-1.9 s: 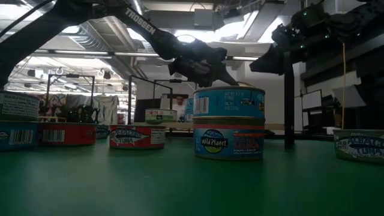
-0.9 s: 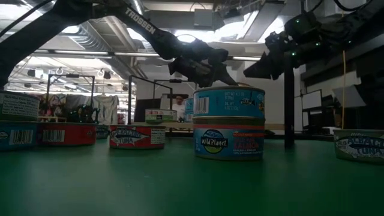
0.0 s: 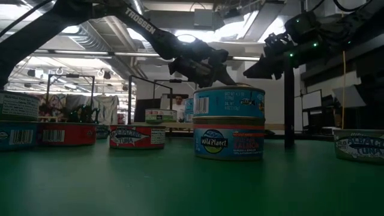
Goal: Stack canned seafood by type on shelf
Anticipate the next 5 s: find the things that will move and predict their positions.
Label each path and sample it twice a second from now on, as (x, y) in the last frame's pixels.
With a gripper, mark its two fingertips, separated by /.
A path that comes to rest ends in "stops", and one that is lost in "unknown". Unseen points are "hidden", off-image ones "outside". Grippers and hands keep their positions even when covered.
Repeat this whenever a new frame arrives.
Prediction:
robot's left gripper: (233, 100)/(238, 88) (234, 101)/(242, 87) (228, 103)/(235, 89) (230, 86)/(234, 72) (226, 52)/(226, 37) (210, 53)/(208, 40) (212, 40)/(208, 25) (207, 33)/(202, 9) (210, 44)/(190, 33) (215, 65)/(188, 62) (213, 88)/(192, 93)
robot's right gripper: (245, 71)/(248, 74) (246, 72)/(249, 76) (246, 75)/(249, 78) (246, 74)/(249, 77) (250, 63)/(252, 67) (266, 31)/(264, 38) (279, 6)/(271, 18) outside outside (306, 9)/(285, 24) (300, 5)/(280, 21)

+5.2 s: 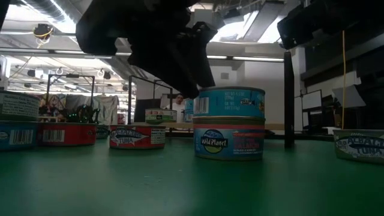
light blue tuna can: (229, 103) (236, 105) (238, 105) (239, 105) (240, 105) (238, 106) (236, 107) (238, 107) (239, 106) (239, 92) (234, 75)
blue and pink salmon can: (229, 139) (236, 138) stops
robot's left gripper: (211, 90)/(194, 94) (211, 94)/(203, 97) (213, 93)/(203, 98) (214, 95)/(203, 101) (217, 100)/(209, 105) (215, 101)/(215, 101) (220, 99)/(219, 99) (227, 95)/(227, 95) (227, 94)/(227, 94) (229, 77)/(229, 77) (230, 67)/(230, 67)
robot's right gripper: (300, 5)/(280, 21) (299, 6)/(279, 21) (299, 6)/(279, 22) (299, 6)/(279, 22) (299, 6)/(279, 22) (299, 6)/(279, 22) (299, 6)/(279, 22) (299, 6)/(279, 22) (299, 6)/(279, 22) (299, 6)/(279, 21) outside/(277, 15)

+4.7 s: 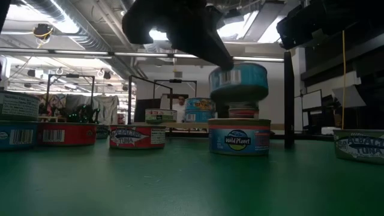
light blue tuna can: (238, 83) (231, 70) (221, 66) (208, 77) (202, 86) (200, 92) stops
robot's left gripper: (230, 65)/(230, 65) (230, 55)/(230, 55) (217, 49)/(217, 49) (207, 67)/(207, 67) (201, 78)/(201, 78) (201, 86)/(201, 86) (201, 85)/(201, 87) (205, 64)/(205, 65) (215, 41)/(212, 36) (226, 69)/(219, 67) (223, 105)/(215, 107)
robot's right gripper: (299, 6)/(279, 21) outside/(276, 12) outside/(276, 12) outside/(276, 11) outside/(276, 11) outside/(276, 12) outside/(276, 12) outside/(276, 13) outside/(276, 13) outside/(275, 12) (281, 4)/(265, 18)

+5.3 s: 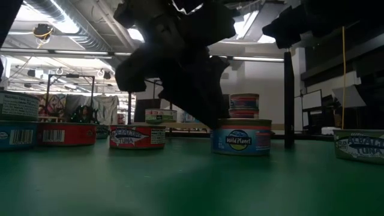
blue and pink salmon can: (241, 137) (241, 137) (235, 136) (238, 133) (242, 127) (245, 125) (251, 122) (259, 120) (265, 116) (270, 112) (269, 104)
robot's left gripper: (224, 124)/(214, 129) (221, 128)/(218, 130) (223, 128)/(222, 128) (234, 120)/(234, 120) (244, 109)/(244, 109) (252, 101)/(252, 101) (258, 95)/(258, 95) (263, 89)/(263, 89) (267, 85)/(267, 85) (271, 79)/(271, 79) (272, 75)/(276, 68)
robot's right gripper: (280, 11)/(264, 24) (278, 13)/(261, 29) (297, 33)/(265, 37) (298, 83)/(264, 76) (287, 103)/(258, 90) (287, 103)/(258, 91) (285, 104)/(258, 91) (281, 106)/(256, 92) (283, 109)/(258, 95) (284, 110)/(260, 97) (284, 98)/(265, 92)

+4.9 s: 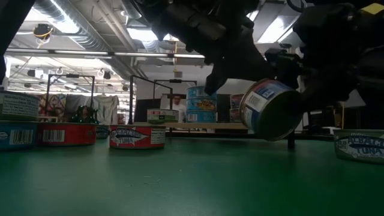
blue and pink salmon can: (271, 110) (258, 79) (251, 66) (243, 52) (244, 69) (242, 81) stops
robot's left gripper: (272, 77)/(274, 73) (257, 49)/(259, 36) (219, 24)/(220, 15) (211, 34)/(213, 29) (210, 37)/(211, 33) stops
robot's right gripper: (283, 103)/(266, 96) (272, 69)/(254, 67) (252, 37)/(241, 33) (247, 44)/(241, 34) (249, 70)/(245, 62) (247, 83)/(242, 76) (245, 85)/(241, 78) (245, 85)/(241, 78) (245, 85)/(241, 78) (246, 86)/(241, 78) (251, 88)/(244, 80)

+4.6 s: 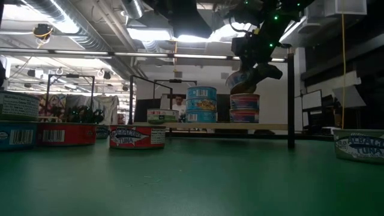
robot's left gripper: (210, 37)/(211, 33) (210, 37)/(211, 33) (210, 37)/(211, 33) (210, 37)/(211, 33) (210, 34)/(211, 30) (190, 29)/(190, 24) (168, 27)/(167, 22) (133, 39)/(130, 34) (117, 54)/(114, 51) (101, 101)/(97, 100) (101, 102)/(96, 101)

